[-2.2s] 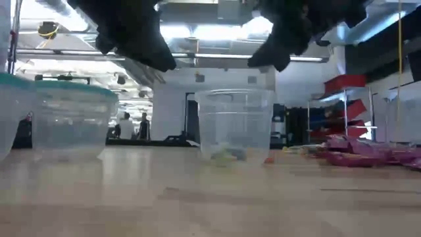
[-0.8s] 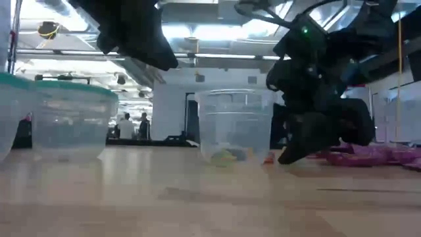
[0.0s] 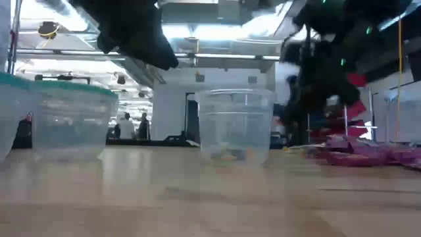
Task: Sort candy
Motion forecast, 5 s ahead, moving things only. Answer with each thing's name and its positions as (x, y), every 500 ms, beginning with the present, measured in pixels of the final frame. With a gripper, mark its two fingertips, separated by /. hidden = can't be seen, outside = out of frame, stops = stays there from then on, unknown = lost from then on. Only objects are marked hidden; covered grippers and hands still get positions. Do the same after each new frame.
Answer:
red wrapped candy: (276, 121) (107, 151) (104, 151) (104, 151) (104, 151) (102, 152) (100, 155) hidden hidden (201, 64) (237, 92)
clear tub with teal lid: (72, 120) (72, 120) (72, 120) (72, 120) (72, 120) (77, 120) (84, 119) stops
robot's left gripper: (170, 67)/(176, 65) (171, 68)/(177, 67) (159, 74)/(164, 73) (137, 92)/(138, 92) (121, 111)/(117, 110) (104, 139)/(95, 140) (102, 152)/(93, 154) (98, 153)/(95, 154) (118, 120)/(117, 121) (218, 37)/(218, 36) (243, 82)/(243, 76)
robot's right gripper: (282, 120)/(281, 120) (244, 19)/(243, 19) (241, 39)/(240, 40) (286, 96)/(282, 96) (307, 141)/(301, 140) (307, 136)/(301, 136) (304, 135)/(299, 135) (304, 136)/(299, 135) (303, 130)/(299, 132) (285, 104)/(282, 107) (290, 60)/(286, 66)

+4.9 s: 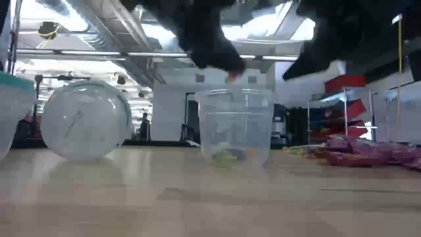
red wrapped candy: (234, 76) (249, 156) stops
yellow-green wrapped candy: hidden hidden hidden hidden hidden hidden hidden (243, 100) (235, 135) (228, 147) (227, 148)
robot's left gripper: (243, 73)/(243, 69) (238, 61)/(238, 52) (223, 69)/(227, 60) (221, 62)/(225, 53) (220, 58)/(223, 48) (220, 58)/(224, 47) (205, 70)/(210, 64) (182, 69)/(187, 69) (180, 67)/(185, 67) stops
robot's right gripper: (289, 72)/(285, 76) (289, 71)/(288, 74) (274, 107)/(271, 106) (264, 139)/(259, 135) (267, 153)/(262, 150) (267, 154)/(266, 154) (259, 115)/(259, 115) (256, 73)/(256, 73) (255, 57)/(252, 59) (269, 42)/(261, 47) (299, 125)/(299, 124)

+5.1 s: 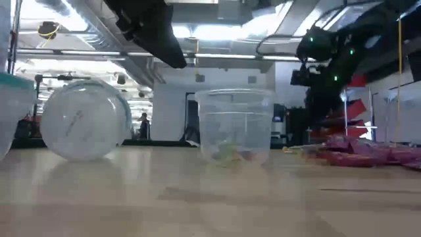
green candy with yellow ends: (294, 150) (294, 150) (288, 137) (260, 80) (234, 51) (238, 142) (238, 154) stops
robot's left gripper: (179, 66)/(185, 66) (179, 66)/(185, 65) (179, 65)/(185, 65) (180, 61)/(188, 62) (180, 58)/(189, 59) stops
robot's right gripper: (300, 131)/(300, 130) (299, 151)/(300, 150) (297, 143)/(297, 142) (265, 66)/(265, 66) (246, 56)/(246, 56) (250, 71)/(242, 75) (315, 69)/(312, 66) (361, 132)/(373, 129) (367, 156)/(381, 154) (371, 156)/(372, 156) (300, 103)/(300, 103)

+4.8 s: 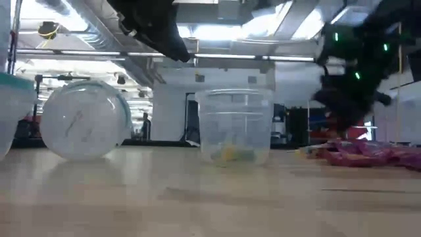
teal candy with yellow ends: (341, 134) (260, 51) (244, 77) (245, 137) (246, 151) stops
blue lollipop: hidden hidden hidden hidden hidden hidden hidden hidden hidden (297, 91) (249, 66)
robot's right gripper: (339, 131)/(339, 131) (266, 49)/(266, 49) (239, 64)/(238, 67) (282, 66)/(277, 76) (360, 140)/(367, 138) (352, 130)/(359, 129) (370, 156)/(380, 154) (364, 157)/(369, 156) (351, 146)/(351, 146) (300, 87)/(300, 87) (256, 68)/(256, 69)

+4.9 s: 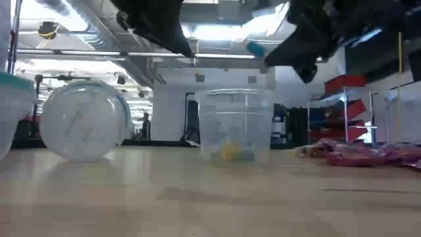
blue lollipop: (257, 50) (216, 129) (213, 151) stops
red candy with orange ends: hidden hidden hidden hidden hidden hidden hidden hidden hidden (316, 132) (287, 98)
robot's right gripper: (266, 61)/(266, 61) (249, 76)/(248, 79) (298, 78)/(301, 79) (338, 141)/(345, 142) (337, 121)/(347, 122) (327, 140)/(334, 140) (355, 141)/(363, 138) (319, 138)/(328, 138) (314, 154)/(321, 154) (314, 141)/(315, 141) (279, 38)/(279, 38)

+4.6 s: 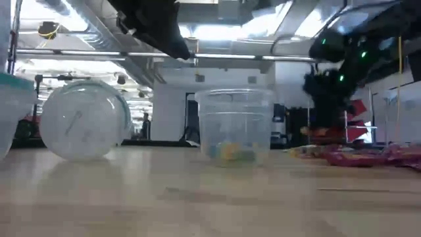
red candy with orange ends: (316, 132) (279, 90) (243, 47) (247, 110) (249, 147) stops
robot's right gripper: (311, 129)/(311, 129) (277, 16)/(277, 16) (241, 40)/(241, 40) (244, 50)/(238, 64) (285, 119)/(285, 119) (318, 149)/(318, 147) (308, 142)/(307, 139) (307, 152)/(304, 150) (306, 158)/(302, 156) (299, 149)/(295, 149) (307, 144)/(296, 147)

